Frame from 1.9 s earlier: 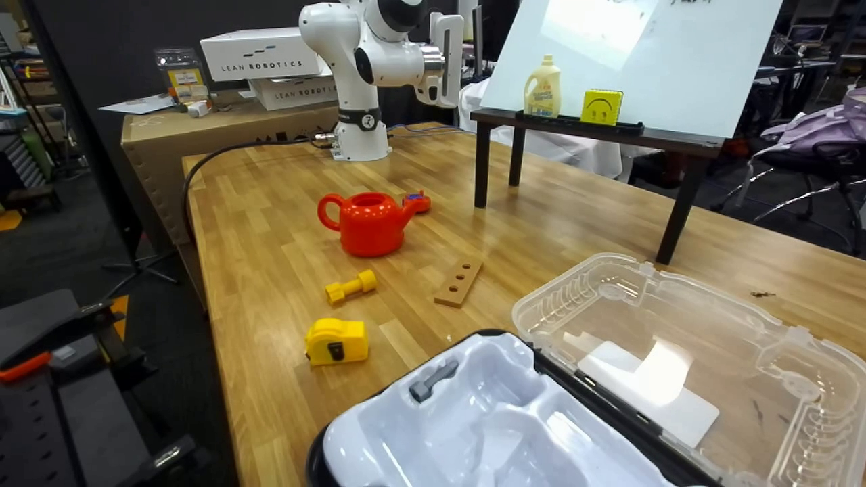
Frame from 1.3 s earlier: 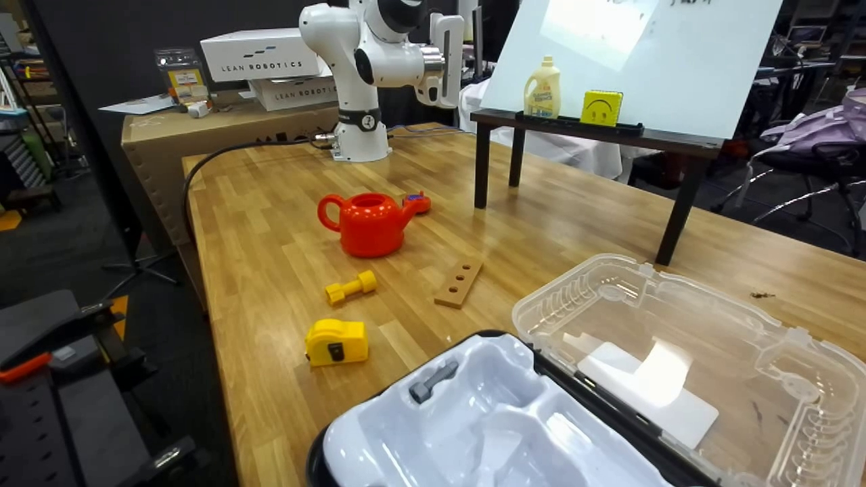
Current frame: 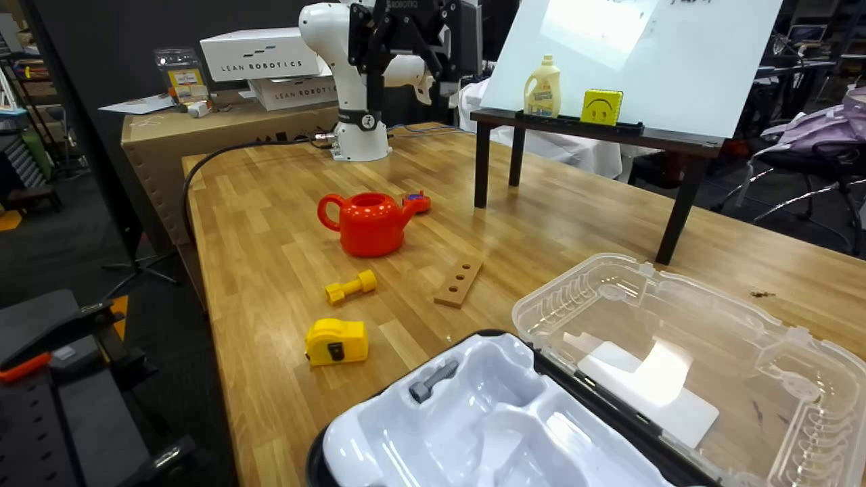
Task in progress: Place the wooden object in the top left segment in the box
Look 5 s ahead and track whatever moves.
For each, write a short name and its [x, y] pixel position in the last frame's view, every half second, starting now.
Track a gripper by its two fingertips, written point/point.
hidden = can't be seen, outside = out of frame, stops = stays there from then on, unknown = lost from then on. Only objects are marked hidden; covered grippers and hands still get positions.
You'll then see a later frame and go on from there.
wooden plank with three holes: [459, 283] [459, 283] [459, 283] [459, 283] [459, 283] [459, 283] [459, 283] [459, 283] [458, 283] [462, 282] [482, 284]
black two-finger gripper: [374, 97]/[441, 110] [389, 144]/[451, 158] [399, 185]/[457, 200] [406, 212]/[462, 230] [407, 216]/[463, 234] [433, 248]/[488, 264] [437, 262]/[494, 278] [443, 270]/[487, 284] [448, 276]/[477, 287] [453, 275]/[480, 285] [472, 277]/[501, 288]

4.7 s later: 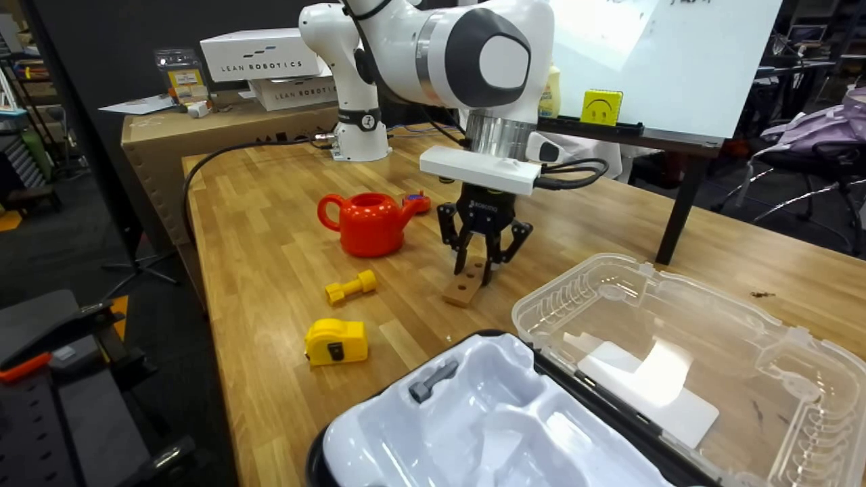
wooden plank with three holes: [467, 281] [496, 286] [510, 282] [522, 276] [549, 294] [574, 328] [584, 354] [581, 369] [554, 360] [532, 353] [533, 354]
black two-finger gripper: [457, 273]/[484, 284] [485, 281]/[515, 292] [498, 275]/[528, 286] [509, 267]/[540, 280] [536, 284]/[568, 301] [563, 317]/[594, 340] [574, 344]/[601, 372] [576, 360]/[593, 391] [556, 351]/[559, 383] [542, 344]/[532, 376] [544, 345]/[534, 377]

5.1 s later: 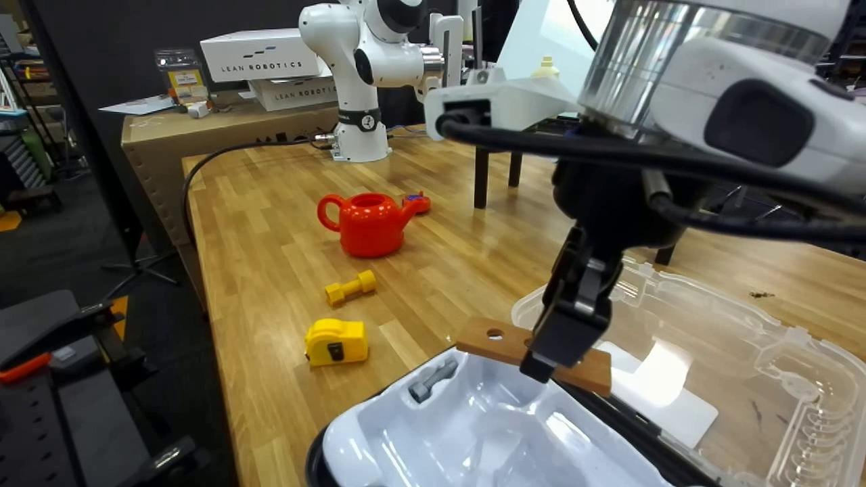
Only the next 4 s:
wooden plank with three holes: [533, 354] [625, 399] [645, 472] [650, 450] [639, 467] [631, 478] stops
black two-finger gripper: [544, 345]/[534, 377] [632, 386]/[621, 422] [656, 454]/[641, 486] [657, 434]/[637, 478] [653, 450]/[629, 483] [650, 461]/[623, 486] [647, 458]/[617, 486] [637, 438]/[597, 485] [627, 419]/[576, 483]

